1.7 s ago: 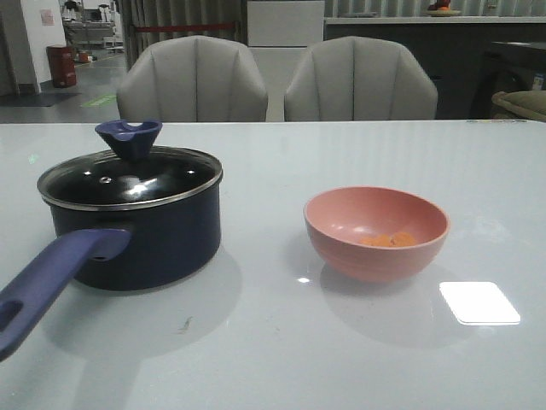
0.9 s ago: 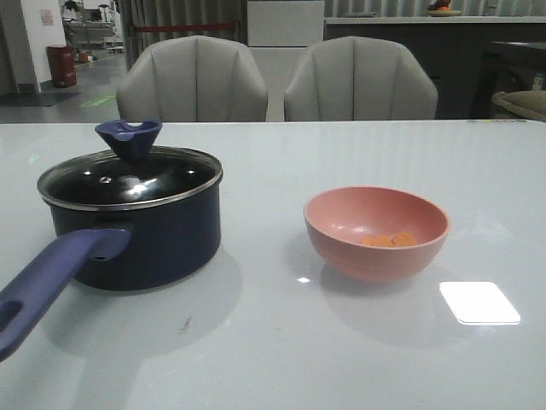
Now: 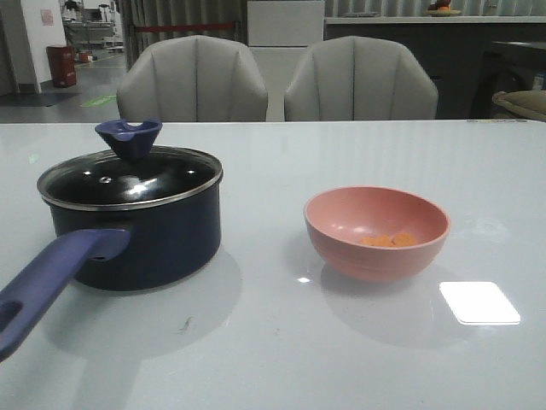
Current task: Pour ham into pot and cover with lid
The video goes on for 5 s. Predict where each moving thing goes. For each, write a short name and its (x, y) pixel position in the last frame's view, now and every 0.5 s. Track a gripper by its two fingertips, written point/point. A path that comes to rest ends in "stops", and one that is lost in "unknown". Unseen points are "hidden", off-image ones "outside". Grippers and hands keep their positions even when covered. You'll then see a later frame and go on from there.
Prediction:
glass lid with blue knob: (130, 173) (130, 173) (130, 173) (130, 173) (130, 173) (130, 173) (132, 153) (120, 125) (24, 129) (9, 206) (12, 239)
robot's left gripper: outside outside outside outside/(34, 33) (124, 87)/(191, 87) (149, 119)/(213, 120) (153, 146)/(199, 147) (151, 99)/(194, 99) outside/(32, 81) outside outside

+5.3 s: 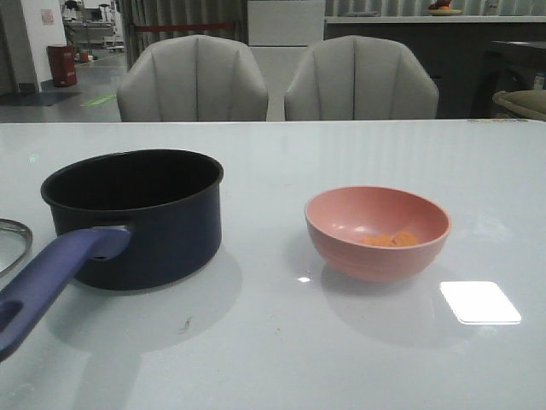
pink bowl: (377, 233) (377, 233) (377, 233) (377, 233) (377, 233) (377, 233) (377, 233) (377, 233) (377, 222) (291, 154) (203, 84)
robot's left gripper: outside/(10, 233) outside outside outside outside outside stops
robot's right gripper: outside outside outside outside outside outside outside (437, 186)/(484, 188) (415, 215)/(432, 217) (365, 93)/(380, 94) (224, 58)/(240, 60)

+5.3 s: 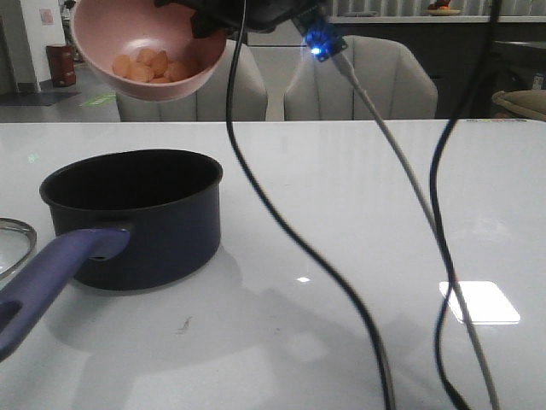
pink bowl: (148, 41) (129, 86) (143, 113) (146, 84) (150, 55) (249, 115) (370, 195) (409, 229) (411, 236) (414, 243) (414, 243)
orange ham slices: (154, 68) (152, 132) (167, 176) hidden hidden hidden hidden hidden hidden hidden hidden
robot's right gripper: (197, 27)/(213, 28) (163, 40)/(176, 30) (147, 57)/(153, 38) (144, 67)/(153, 50) (171, 28)/(188, 28) (366, 67)/(381, 67) (445, 188)/(462, 187) (440, 221)/(470, 220) (461, 80)/(505, 76) outside outside

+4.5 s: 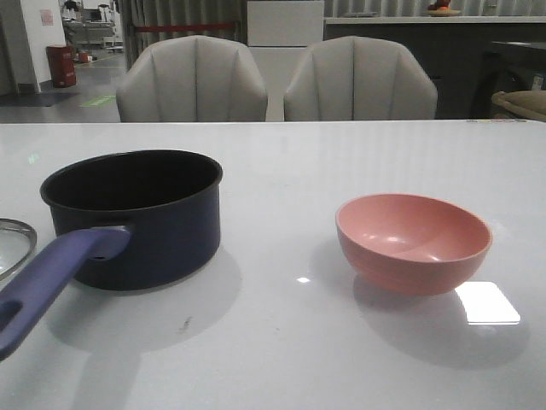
glass lid with blue knob: (14, 247) (14, 247) (14, 247) (14, 247) (14, 247) (14, 247) (14, 247) (12, 246) (14, 193) (49, 166) (98, 162)
robot's left gripper: outside outside outside outside outside outside/(10, 177) outside/(11, 217) outside/(1, 229) outside/(4, 195) (61, 82)/(102, 80) (161, 107)/(198, 106)

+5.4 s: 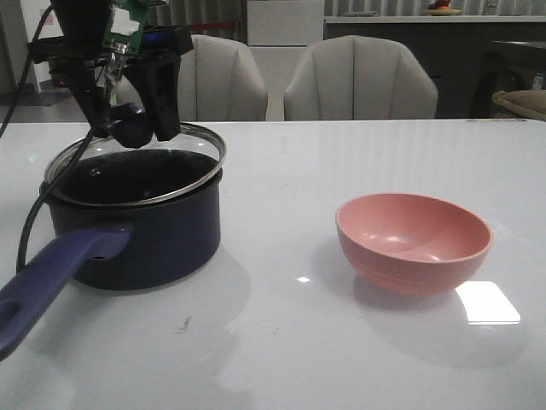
glass lid with blue knob: (135, 160) (125, 161) (125, 166) (127, 169) stops
robot's left gripper: (163, 129)/(200, 127) (154, 127)/(191, 126) (158, 142)/(197, 142) (152, 129)/(198, 130) (159, 130)/(205, 129) (151, 91)/(199, 88) outside outside outside outside outside

